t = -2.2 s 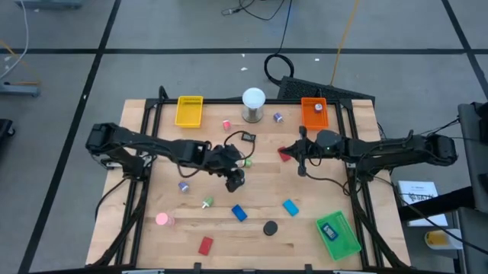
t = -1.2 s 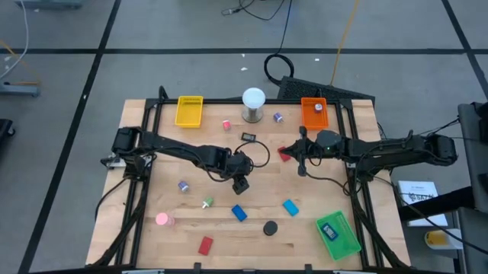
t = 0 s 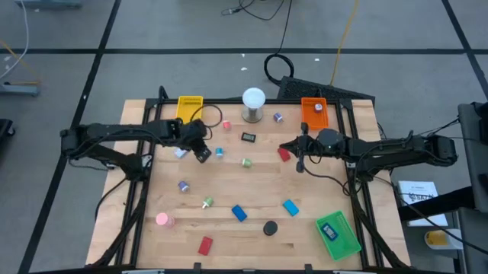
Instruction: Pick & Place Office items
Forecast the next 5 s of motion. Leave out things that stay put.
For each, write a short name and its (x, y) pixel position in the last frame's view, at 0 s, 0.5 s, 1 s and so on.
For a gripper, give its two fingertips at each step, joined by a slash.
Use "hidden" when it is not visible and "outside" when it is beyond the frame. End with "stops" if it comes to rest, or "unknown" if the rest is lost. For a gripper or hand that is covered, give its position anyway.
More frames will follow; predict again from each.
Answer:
small bottle with black cap: hidden hidden hidden (202, 142) hidden hidden hidden hidden (186, 106) stops
robot's left gripper: (200, 142)/(207, 148) (196, 140)/(202, 147) (196, 141)/(202, 147) (195, 145)/(203, 152) (196, 134)/(207, 145) (196, 134)/(206, 144) (198, 130)/(205, 136) (183, 100)/(192, 104) (182, 99)/(190, 102) (181, 101)/(190, 104) (179, 97)/(191, 103)
robot's right gripper: (280, 144)/(280, 144) (280, 134)/(280, 134) stops

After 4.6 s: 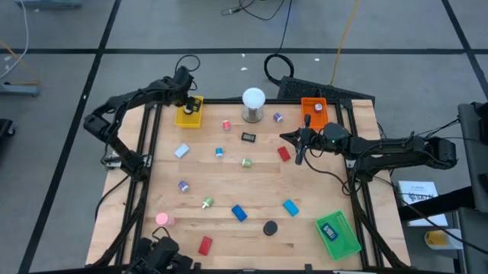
small green and white cylinder: (246, 163) (246, 163) (246, 163) (246, 163) (246, 163) (246, 163) (246, 163) (246, 163) (246, 163) (239, 163) (233, 164)
robot's left gripper: (181, 101)/(191, 105) (177, 95)/(190, 101) (175, 98)/(184, 104) (206, 121)/(206, 121) (218, 146)/(218, 146) (231, 158)/(231, 159) (241, 161)/(241, 164) (242, 154)/(244, 168) (247, 160)/(247, 169) (233, 160)/(233, 166) (226, 163)/(225, 169)
robot's right gripper: (280, 135)/(280, 135) (280, 135)/(280, 135) (280, 134)/(280, 134) (280, 135)/(280, 135) (280, 136)/(280, 136) (280, 144)/(280, 144) (268, 153)/(268, 153) stops

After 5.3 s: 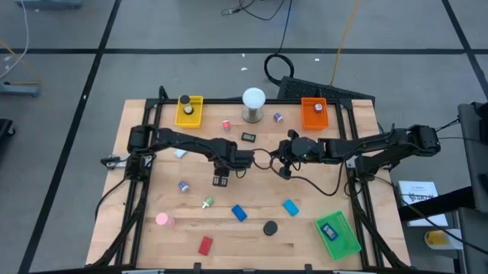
robot's left gripper: (222, 165)/(221, 171) (220, 163)/(219, 172) (218, 162)/(217, 167) (207, 161)/(207, 163) (207, 161)/(207, 164) (214, 157)/(214, 165) (216, 161)/(217, 163) (217, 161)/(217, 164) (218, 161)/(218, 165) (219, 164)/(219, 165) (210, 158)/(210, 158)

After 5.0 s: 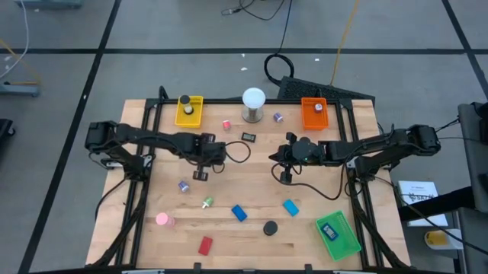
robot's left gripper: (210, 158)/(210, 158) (203, 161)/(203, 161) (198, 159)/(198, 159) (196, 161)/(196, 161) (199, 157)/(197, 162) (198, 151)/(198, 160) (200, 157)/(207, 164) (203, 154)/(212, 163) (204, 159)/(210, 165) (219, 158)/(222, 163) (246, 162)/(247, 168)

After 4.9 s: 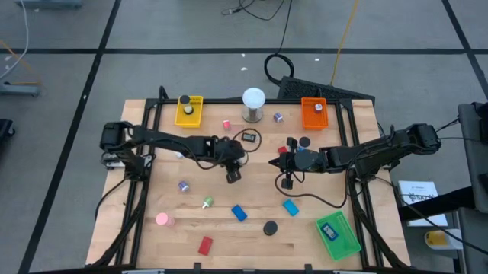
small green and white cylinder: (242, 159) hidden hidden (258, 167) (258, 167) (258, 167) (258, 167) (258, 167) (258, 167) hidden hidden
robot's left gripper: (241, 160)/(242, 166) (258, 165)/(258, 171) (255, 162)/(255, 172) (246, 158)/(246, 170) (240, 162)/(240, 164) (230, 155)/(230, 156) stops
robot's right gripper: (269, 162)/(269, 162) (269, 162)/(269, 162) (269, 162)/(269, 162) (269, 162)/(269, 162) (266, 156)/(266, 156) (266, 151)/(267, 150) (258, 164)/(260, 154) (256, 170)/(257, 157) (257, 173)/(258, 161) (256, 174)/(256, 166) (258, 162)/(259, 157)

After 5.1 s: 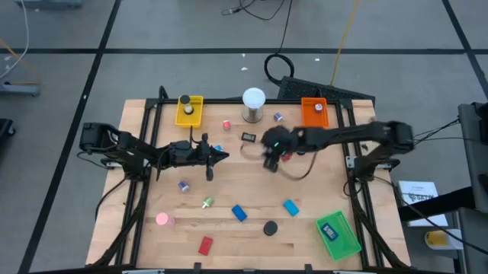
robot's right gripper: (263, 152)/(266, 146) (304, 110)/(310, 108) (306, 107)/(311, 106) (307, 104)/(313, 103) (306, 104)/(311, 103) (305, 106)/(311, 105) (304, 104)/(312, 104) (322, 114)/(326, 112) (328, 145)/(329, 145) (313, 188)/(314, 187) (294, 206)/(298, 199)

